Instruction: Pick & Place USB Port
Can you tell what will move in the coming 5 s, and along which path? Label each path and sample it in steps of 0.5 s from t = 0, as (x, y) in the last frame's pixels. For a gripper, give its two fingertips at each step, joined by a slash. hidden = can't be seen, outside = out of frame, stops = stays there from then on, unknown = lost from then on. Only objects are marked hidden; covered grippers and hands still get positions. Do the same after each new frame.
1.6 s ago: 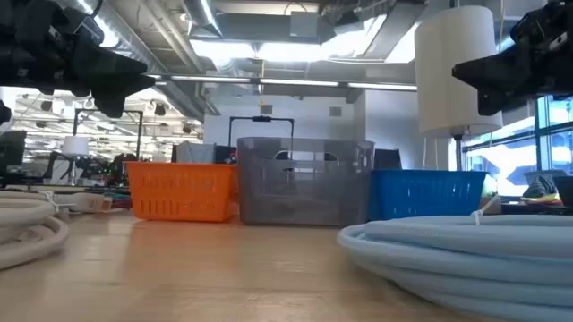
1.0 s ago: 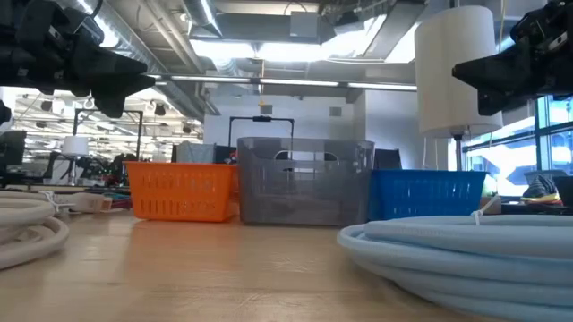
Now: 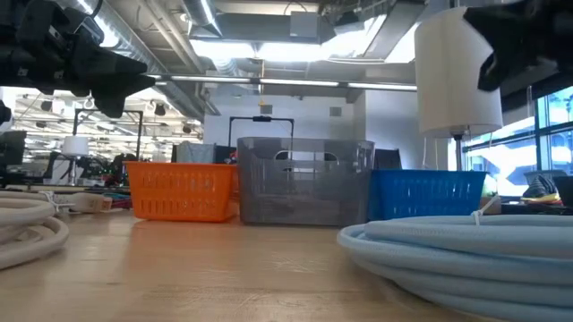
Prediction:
teal coiled cable: (125, 198) (125, 198) (125, 198) (125, 198) (125, 198) (125, 198) (125, 198) (125, 198) (122, 169) (176, 55) (215, 6)
robot's left gripper: (155, 84)/(147, 72) (157, 81)/(151, 70) (156, 45)/(152, 26) (163, 34)/(167, 23) (142, 113)/(152, 112) (128, 158)/(137, 161) (130, 196)/(138, 199) (133, 204)/(137, 206) (126, 168)/(127, 168) (185, 50)/(185, 49) (226, 5)/(226, 5)
robot's right gripper: (469, 5)/(466, 10) outside outside outside outside outside outside outside outside outside (417, 0)/(418, 1)

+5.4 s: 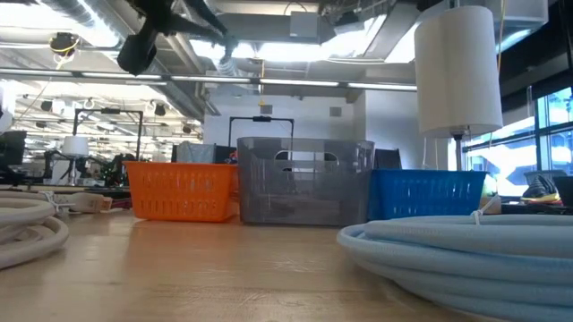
teal coiled cable: (227, 49) (201, 59) (191, 111) (176, 165) (180, 182) stops
orange basket: (182, 191) (182, 191) (182, 191) (175, 191) (167, 191) stops
robot's left gripper: (233, 45)/(233, 44) (202, 60)/(203, 60) (197, 112)/(197, 112) (173, 172)/(174, 172) (170, 190)/(170, 190) (172, 173)/(188, 174) (172, 86)/(190, 81) (164, 54)/(178, 48) (160, 53)/(173, 50) stops
robot's right gripper: (418, 9)/(419, 9) (418, 10)/(419, 10) (419, 11)/(420, 11) (419, 11)/(420, 11) (419, 11)/(420, 11) (419, 11)/(420, 11) (412, 7)/(413, 8) (357, 51)/(361, 55) (374, 120)/(382, 122) (366, 158)/(372, 158) (369, 197)/(375, 194)

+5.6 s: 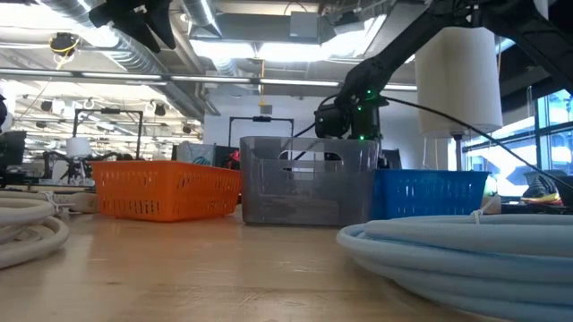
white coiled extension cord: hidden hidden hidden (366, 118) (313, 78) (260, 38) (246, 82) (257, 123) (286, 161) (295, 174) (295, 174)
robot's right gripper: (368, 211)/(373, 210) (370, 210)/(371, 210) (370, 165)/(371, 165) (367, 95)/(367, 96) (296, 13)/(296, 15) outside (238, 37)/(239, 39) (270, 93)/(270, 95) (278, 113)/(280, 120) (266, 56)/(271, 94) outside

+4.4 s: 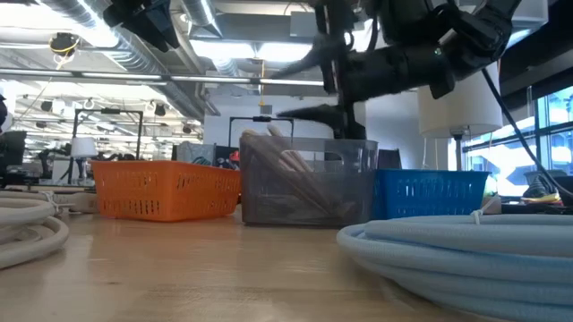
black coiled cable: (534, 207) (534, 207) (534, 207) (534, 207) (534, 207) (534, 207) (534, 207) (534, 207) (534, 207) (526, 189) (519, 171)
robot's left gripper: (167, 53)/(176, 49) (167, 53)/(176, 50) (168, 52)/(176, 50) (167, 54)/(175, 52) (166, 58)/(174, 55) (166, 58)/(174, 55) (166, 58)/(174, 55) (163, 60)/(172, 58) stops
robot's right gripper: (269, 78)/(276, 113) outside outside outside (445, 63)/(460, 65) (467, 128)/(486, 129) (458, 190)/(479, 194) (548, 194)/outside (565, 229)/outside outside (515, 173)/(520, 174)

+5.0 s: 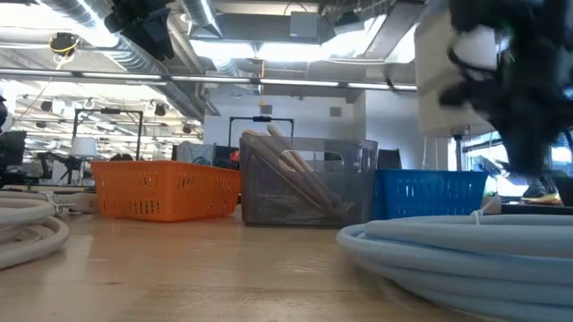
blue basket: (428, 197) (428, 197) (428, 197) (428, 197) (426, 197) (422, 197) (416, 197) stops
black coiled cable: (519, 171) (419, 67) (399, 95) (398, 148) hidden hidden hidden hidden hidden hidden hidden
robot's left gripper: (163, 62)/(171, 60) (164, 62)/(172, 59) (164, 62)/(172, 59) (164, 62)/(172, 59) (163, 62)/(171, 60) (164, 62)/(171, 60) (164, 62)/(171, 60) (162, 66)/(169, 64) (94, 110)/(89, 101) (51, 144)/(24, 137) (50, 168)/(29, 164)
robot's right gripper: (515, 173)/(520, 174) (399, 71)/(403, 73) (382, 105)/(386, 106) (381, 163)/(385, 163) (379, 205)/(384, 205) (372, 207)/(397, 211) (358, 135)/(384, 137) (347, 24)/(368, 31) outside/(359, 2) stops

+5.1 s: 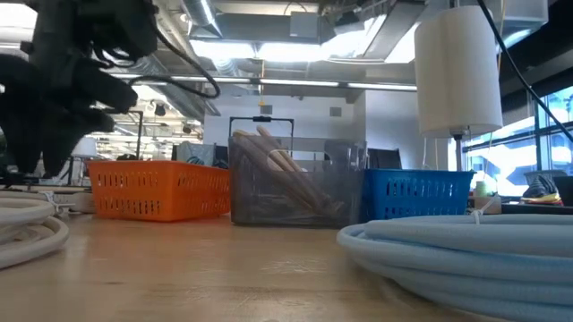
white coiled extension cord: (47, 202) (41, 195) (34, 189) (92, 120) (167, 35) (214, 45) (240, 29) (263, 1) hidden hidden hidden
robot's left gripper: (51, 176)/(27, 173) (65, 210)/(38, 213) (28, 202)/(25, 202) (32, 124)/(30, 123) (193, 20)/(193, 18) (230, 68)/(230, 68) (267, 75)/(266, 75) outside outside outside outside
robot's right gripper: outside/(358, 5) outside/(358, 5) outside/(358, 5) outside/(358, 5) outside/(358, 6) outside outside outside outside outside outside

